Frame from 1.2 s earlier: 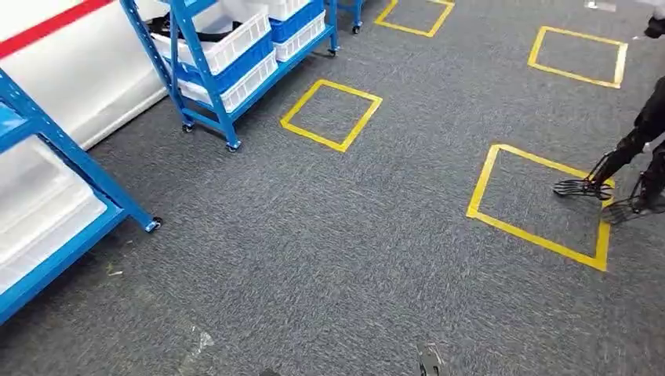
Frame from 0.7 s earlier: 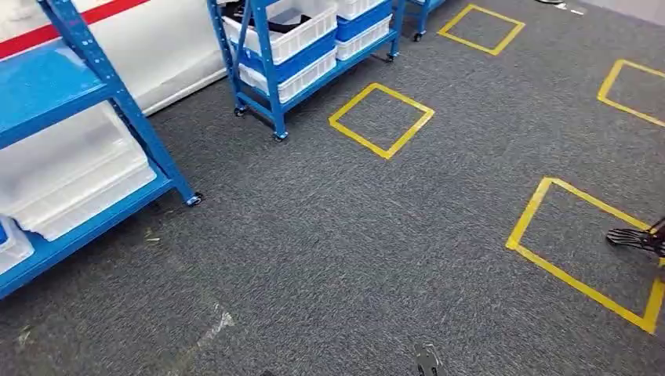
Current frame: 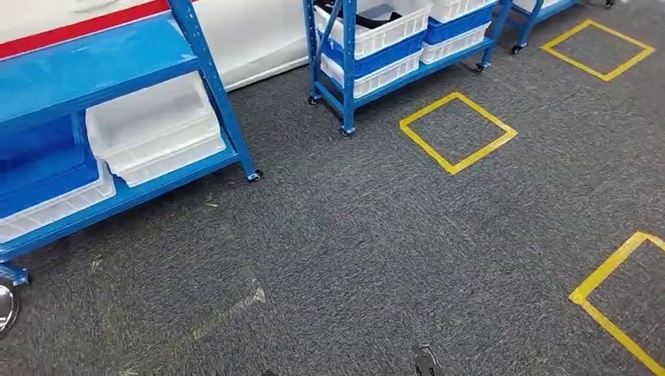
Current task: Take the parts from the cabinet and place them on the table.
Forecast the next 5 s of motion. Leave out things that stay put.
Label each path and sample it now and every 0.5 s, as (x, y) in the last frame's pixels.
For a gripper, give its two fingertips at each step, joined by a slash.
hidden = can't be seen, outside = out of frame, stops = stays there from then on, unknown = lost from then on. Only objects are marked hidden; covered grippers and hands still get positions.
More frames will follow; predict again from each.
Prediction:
left gripper: (267, 371)/(271, 371) (274, 373)/(279, 373) (274, 369)/(278, 369) (277, 369)/(281, 369) (277, 366)/(281, 366) (287, 364)/(291, 364) (294, 368)/(298, 368) outside outside outside outside
right gripper: (419, 349)/(426, 346) (416, 352)/(423, 349) (403, 349)/(411, 346) (399, 349)/(407, 345) (396, 350)/(403, 347) (409, 336)/(417, 333) (443, 314)/(452, 313) (453, 310)/(463, 309) (455, 312)/(465, 311) stops

